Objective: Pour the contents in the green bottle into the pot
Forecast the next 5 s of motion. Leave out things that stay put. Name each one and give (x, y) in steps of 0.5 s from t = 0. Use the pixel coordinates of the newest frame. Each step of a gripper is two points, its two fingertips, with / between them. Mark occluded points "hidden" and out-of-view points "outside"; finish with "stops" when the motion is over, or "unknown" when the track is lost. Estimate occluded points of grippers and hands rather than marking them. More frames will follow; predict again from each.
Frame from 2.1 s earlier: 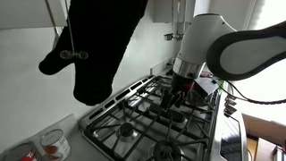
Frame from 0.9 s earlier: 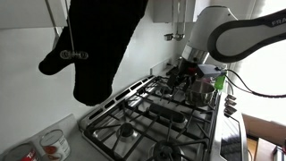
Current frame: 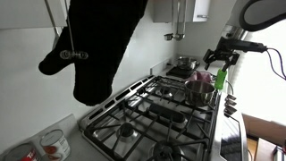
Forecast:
gripper: (223, 71)/(206, 70) (222, 72)/(206, 70) (228, 69)/(211, 66) (232, 68)/(217, 66) (231, 68)/(216, 65) (237, 64)/(222, 63) (236, 61)/(222, 60) (232, 63)/(219, 62) (234, 65)/(221, 63) (231, 67)/(218, 64) (230, 70)/(217, 68)

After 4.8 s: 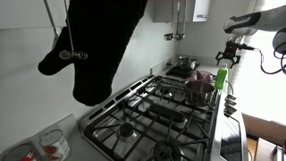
green bottle: (221, 77) (221, 77) (221, 77) (221, 77) (221, 77) (220, 77) (219, 76) (219, 70) (215, 63) (209, 64) (209, 64)
gripper: (230, 69)/(218, 66) (230, 72)/(218, 69) (232, 74)/(219, 71) (232, 74)/(219, 71) (230, 74)/(218, 71) (227, 75)/(218, 73) (225, 75)/(216, 73) (225, 68)/(215, 68) (219, 60)/(210, 62) (212, 61)/(203, 63) (213, 62)/(204, 63)

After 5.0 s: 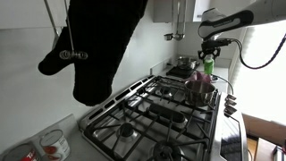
green bottle: (209, 64) (202, 67) (198, 69) (197, 70) (194, 70) (192, 69) (193, 69) (193, 69) hidden hidden hidden
gripper: (213, 62)/(204, 63) (207, 63)/(197, 65) (201, 67)/(192, 69) (201, 67)/(192, 69) (199, 66)/(190, 69) (196, 66)/(186, 68) (198, 66)/(189, 69) (196, 66)/(187, 69) (199, 66)/(190, 70) (204, 63)/(194, 66) (205, 61)/(195, 65)

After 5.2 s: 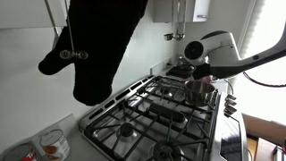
gripper: (206, 59)/(196, 63) (208, 55)/(197, 60) (209, 53)/(198, 58) (209, 51)/(198, 57) (210, 50)/(199, 55) (209, 49)/(199, 54) (207, 55)/(196, 59) (205, 65)/(194, 67) (204, 67)/(194, 68) (207, 68)/(197, 68) (212, 69)/(202, 68)

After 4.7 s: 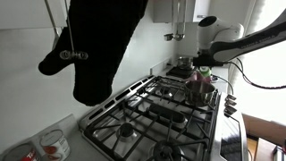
green bottle: (205, 70) (208, 71) (209, 72) (214, 73) (217, 74) (217, 75) (216, 76) stops
gripper: (210, 68)/(199, 68) (214, 70)/(204, 68) (214, 71)/(204, 68) (219, 73)/(209, 70) (224, 72)/(215, 68) (222, 75)/(215, 70) (220, 77)/(214, 73) (220, 77)/(213, 73) (222, 75)/(214, 70) (224, 73)/(216, 67) (234, 67)/(222, 62)

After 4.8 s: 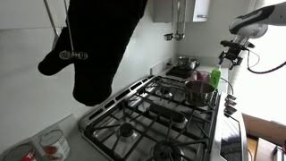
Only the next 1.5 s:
gripper: (230, 70)/(220, 65) (235, 60)/(222, 57) (233, 52)/(218, 52) (230, 49)/(216, 51)

